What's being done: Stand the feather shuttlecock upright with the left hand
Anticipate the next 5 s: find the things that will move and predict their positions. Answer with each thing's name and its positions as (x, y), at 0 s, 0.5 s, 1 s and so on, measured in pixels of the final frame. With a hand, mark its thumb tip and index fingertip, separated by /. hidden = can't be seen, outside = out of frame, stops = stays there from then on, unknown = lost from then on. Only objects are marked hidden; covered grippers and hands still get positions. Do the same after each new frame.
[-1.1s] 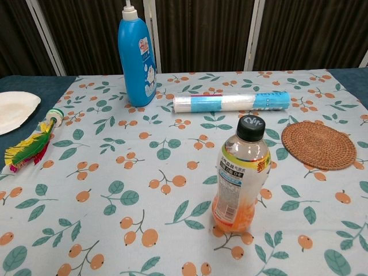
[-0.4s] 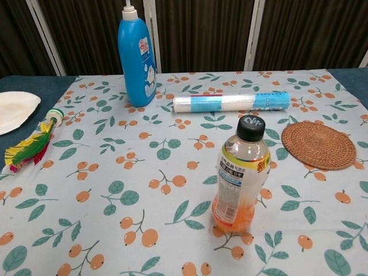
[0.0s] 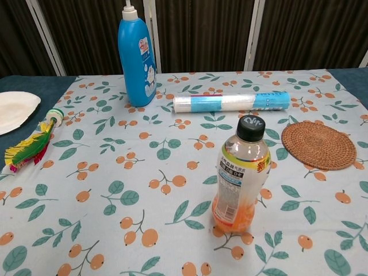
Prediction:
colorful feather shuttlecock: (33, 143) (33, 143) (33, 143) (33, 143) (34, 143) (35, 142) (34, 142) (37, 133) (46, 120) (62, 113) (80, 112)
left robot hand: outside outside outside (0, 162)/(15, 140) (4, 165)/(23, 148) (11, 162)/(24, 152) (13, 158)/(22, 152) (22, 138)/(26, 132) (31, 108)/(36, 102) (40, 88)/(46, 79) (60, 88)/(65, 77)

